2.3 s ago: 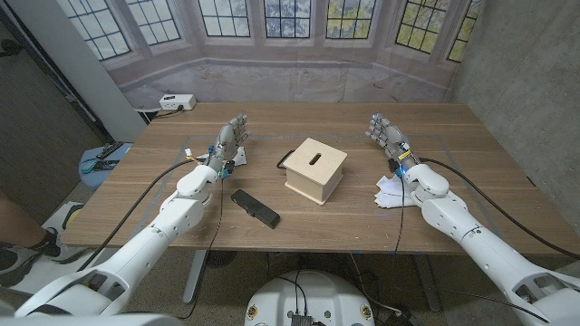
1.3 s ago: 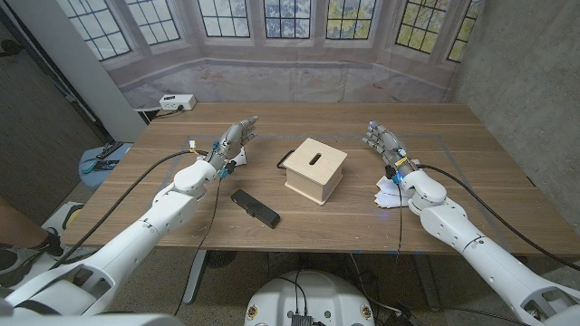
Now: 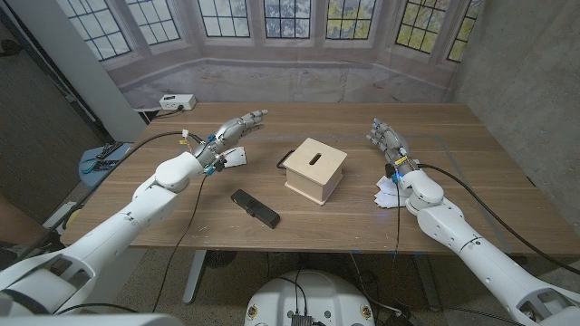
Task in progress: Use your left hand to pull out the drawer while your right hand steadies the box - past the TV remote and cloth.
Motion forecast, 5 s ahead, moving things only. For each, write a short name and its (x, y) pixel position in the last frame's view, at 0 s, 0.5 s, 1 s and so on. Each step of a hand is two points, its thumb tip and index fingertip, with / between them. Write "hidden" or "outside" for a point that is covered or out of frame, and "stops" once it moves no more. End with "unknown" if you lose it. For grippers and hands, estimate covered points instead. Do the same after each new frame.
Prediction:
left robot hand: (265, 126)/(267, 111) (264, 124)/(270, 111) (259, 131)/(273, 118) (258, 133)/(271, 124) (257, 135)/(270, 129) (258, 134)/(270, 129) (259, 134)/(271, 130) (260, 133)/(272, 131) (262, 130)/(274, 129) (264, 133)/(275, 132) (265, 136)/(276, 136)

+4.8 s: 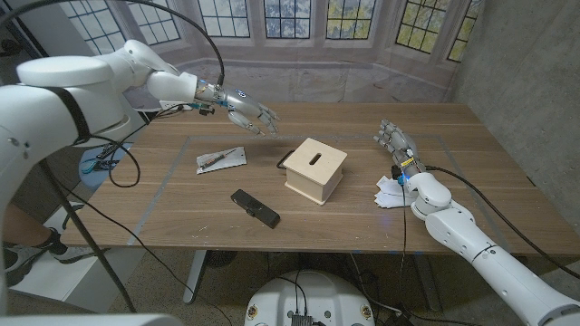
left robot hand: (265, 135)/(275, 134) (265, 137)/(276, 138) (263, 138)/(274, 140) (267, 138)/(277, 141) (271, 139)/(280, 141) (276, 141)/(284, 143) (280, 145)/(288, 146) (284, 149)/(292, 150) (286, 150)/(294, 152) stops
right robot hand: (374, 138)/(382, 121) (376, 137)/(384, 122) (377, 136)/(385, 119) (376, 132)/(384, 114) (376, 127)/(384, 110) (376, 125)/(384, 107) (378, 126)/(386, 107) (380, 125)/(388, 106) (379, 121)/(385, 102) (375, 116)/(380, 97) (374, 116)/(378, 97)

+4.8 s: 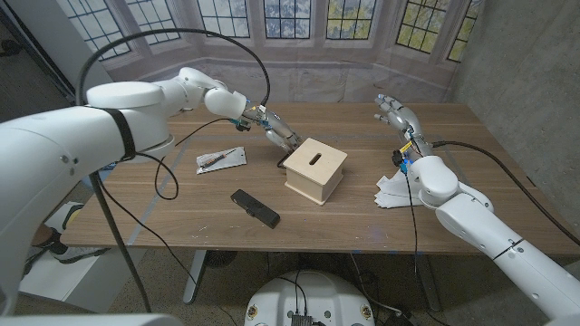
left robot hand: (290, 151)/(297, 154) (290, 152)/(298, 155) (291, 152)/(299, 155) (291, 154)/(298, 156) (290, 156)/(297, 157) (288, 157)/(295, 158) (287, 159)/(294, 159) (287, 160)/(294, 160) (287, 161)/(293, 161) (285, 162)/(291, 162) (282, 164)/(289, 164)
right robot hand: (374, 116)/(378, 97) (374, 117)/(377, 98) (374, 117)/(377, 97) (373, 118)/(376, 98) (373, 118)/(376, 99) (373, 118)/(375, 100) (372, 118)/(374, 100) (367, 116)/(366, 99) (363, 116)/(358, 102) (360, 117)/(353, 105) (355, 117)/(349, 106)

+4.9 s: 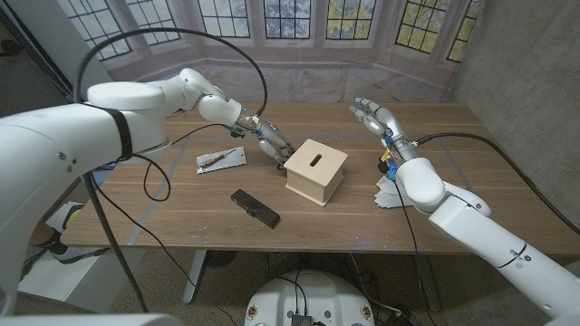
left robot hand: (283, 164)/(289, 164) (280, 164)/(287, 165) (278, 164)/(284, 167) (277, 166)/(282, 169) (274, 168)/(280, 173) (272, 171)/(278, 176) (270, 172)/(277, 178) (267, 174)/(273, 181) (264, 176)/(269, 184) stops
right robot hand: (357, 118)/(350, 107) (348, 114)/(348, 104) (339, 113)/(345, 102) (331, 121)/(337, 108) (326, 127)/(332, 114) (324, 131)/(330, 116) (321, 134)/(327, 119) (320, 135)/(325, 120) (319, 136)/(324, 120) (318, 142)/(322, 126) (313, 150)/(317, 134)

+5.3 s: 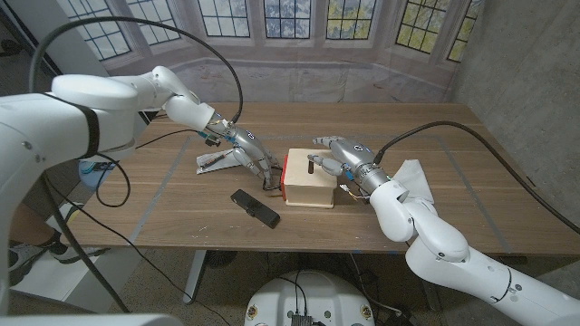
wooden box with slotted top: (310, 177) (308, 178) (307, 178) (306, 178) (307, 178) (309, 178) (310, 178) (310, 177) (313, 175) (317, 173) (319, 170)
right robot hand: (308, 157)/(314, 140) (303, 159)/(310, 146) (299, 161)/(308, 152) (300, 163)/(308, 158) (301, 165)/(307, 162) (301, 165)/(308, 163) (300, 164)/(308, 162) (299, 163)/(307, 161) (303, 160)/(311, 158) (307, 157)/(314, 155) (309, 155)/(317, 153)

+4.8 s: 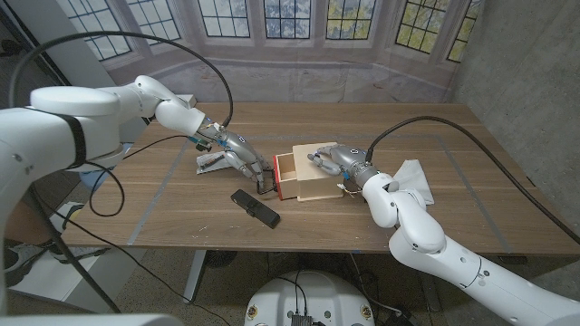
wooden box with slotted top: (318, 171) (320, 168) (322, 168) (323, 167) (324, 166) (327, 165) stops
right robot hand: (308, 156)/(315, 154) (310, 154)/(318, 152) (313, 153)/(320, 151) (314, 152)/(321, 150) (315, 151)/(323, 149) (317, 150)/(324, 149) stops

